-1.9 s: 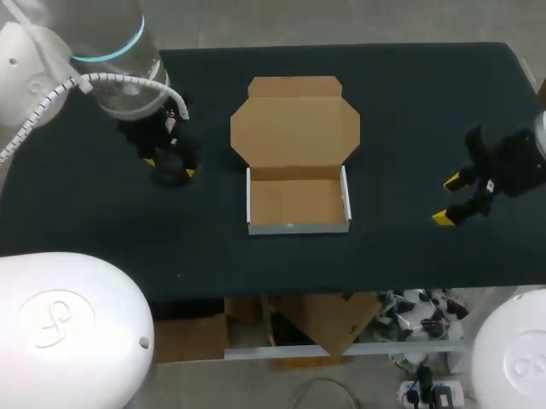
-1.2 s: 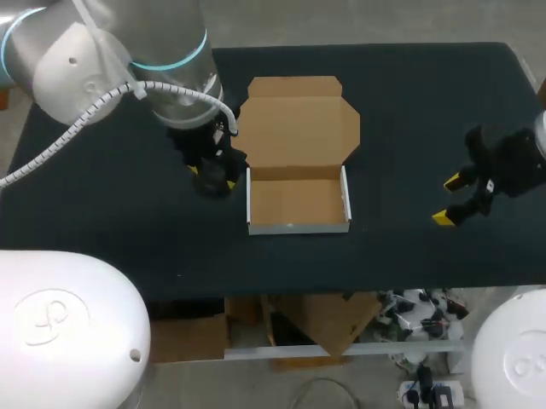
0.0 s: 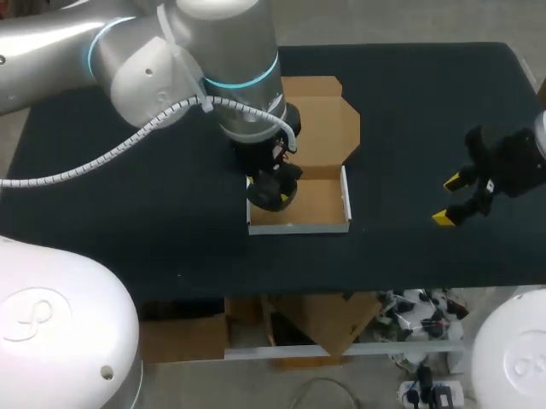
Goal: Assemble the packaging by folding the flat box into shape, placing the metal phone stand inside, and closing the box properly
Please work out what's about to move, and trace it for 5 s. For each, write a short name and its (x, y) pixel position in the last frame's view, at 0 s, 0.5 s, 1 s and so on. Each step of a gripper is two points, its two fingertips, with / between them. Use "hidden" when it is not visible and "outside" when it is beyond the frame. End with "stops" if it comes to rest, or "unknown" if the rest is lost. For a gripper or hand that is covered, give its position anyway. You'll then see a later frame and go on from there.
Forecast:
dark metal phone stand: (270, 187) (288, 190) (296, 193) (297, 194) (296, 196) stops
left gripper: (253, 183)/(284, 200) (272, 187)/(299, 204) (282, 189)/(307, 205) (283, 190)/(309, 206) (282, 190)/(309, 207) (280, 191)/(310, 209) (279, 192)/(316, 205) (277, 193)/(322, 202) (277, 201)/(323, 207) (276, 209)/(325, 212) (276, 222)/(328, 225)

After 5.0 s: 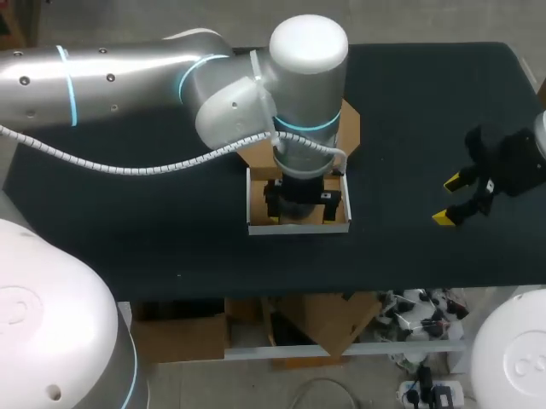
cardboard box: (296, 156) (302, 164) (297, 171) stops
dark metal phone stand: (298, 199) (299, 208) (296, 215) stops
left gripper: (276, 222)/(328, 225) (276, 234)/(331, 236) (276, 244)/(330, 244) (276, 246)/(330, 245) (268, 233)/(319, 234) (243, 207)/(294, 211) (217, 182)/(262, 191) (190, 164)/(232, 176) (178, 151)/(211, 162) (179, 142)/(205, 155) (185, 136)/(203, 150)
right gripper: (445, 187)/(434, 218) (445, 187)/(434, 218) (445, 187)/(434, 218) (445, 187)/(434, 218) (445, 187)/(434, 218) (445, 187)/(434, 218) (445, 187)/(434, 218) (445, 187)/(434, 218) (444, 177)/(435, 209) (439, 152)/(436, 186) (431, 130)/(432, 164)

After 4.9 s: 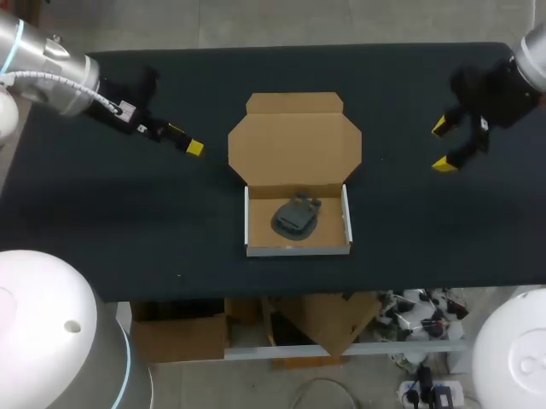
left gripper: (183, 136)/(201, 151) (195, 134)/(210, 148) (204, 133)/(216, 146) (216, 134)/(227, 149) (225, 136)/(236, 150) (233, 138)/(244, 152) (237, 145)/(246, 154) (242, 151)/(249, 155) (248, 153)/(253, 155) stops
right gripper: (433, 133)/(434, 168) (420, 116)/(424, 150) (409, 102)/(415, 135) (398, 90)/(407, 121) (393, 85)/(404, 114) (389, 81)/(400, 109) (383, 79)/(394, 107) (378, 76)/(388, 105) stops

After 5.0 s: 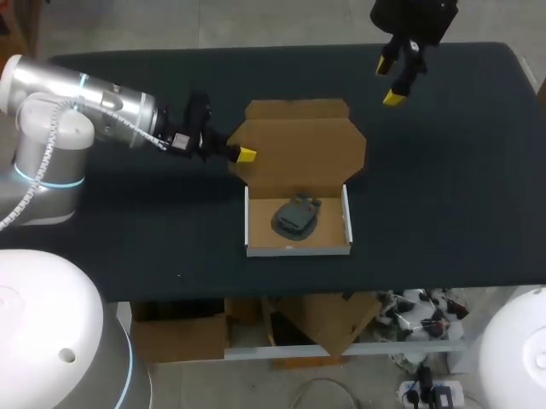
cardboard box: (297, 177) (297, 178) (297, 177) (297, 177) (297, 178) (297, 178) (297, 179) (295, 184) (296, 185) stops
left gripper: (252, 155)/(256, 157) (252, 156)/(257, 157) (253, 155)/(258, 157) (252, 155)/(256, 157) (252, 155)/(256, 157) (252, 156)/(256, 157) (251, 157)/(256, 159) (250, 164)/(253, 165) stops
right gripper: (378, 74)/(386, 104) (377, 74)/(385, 104) (377, 74)/(385, 103) (376, 73)/(384, 102) (368, 70)/(377, 99) (360, 67)/(369, 96) (353, 64)/(363, 94) (348, 64)/(358, 94) (346, 64)/(357, 94) stops

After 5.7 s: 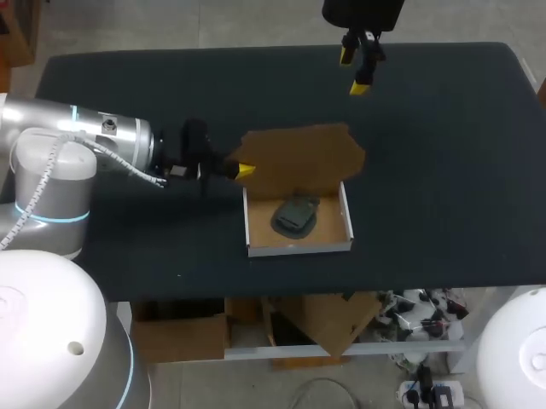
right gripper: (342, 65)/(353, 95) (341, 64)/(352, 94) (333, 60)/(343, 91) (319, 54)/(329, 84) (311, 52)/(319, 79) (306, 54)/(312, 80) (293, 60)/(298, 87) (286, 70)/(290, 95) (282, 84)/(287, 107) (283, 94)/(288, 118) (286, 106)/(289, 125)

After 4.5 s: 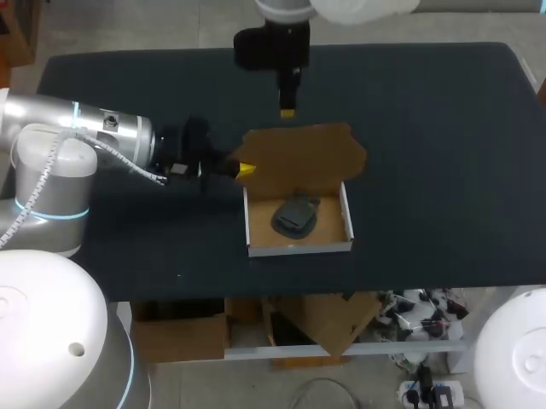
right gripper: (283, 94)/(288, 118) (286, 106)/(289, 125) (290, 115)/(295, 130) (293, 121)/(299, 134) (292, 125)/(298, 139) (292, 129)/(297, 143) (291, 132)/(296, 147) (291, 134)/(295, 150) stops

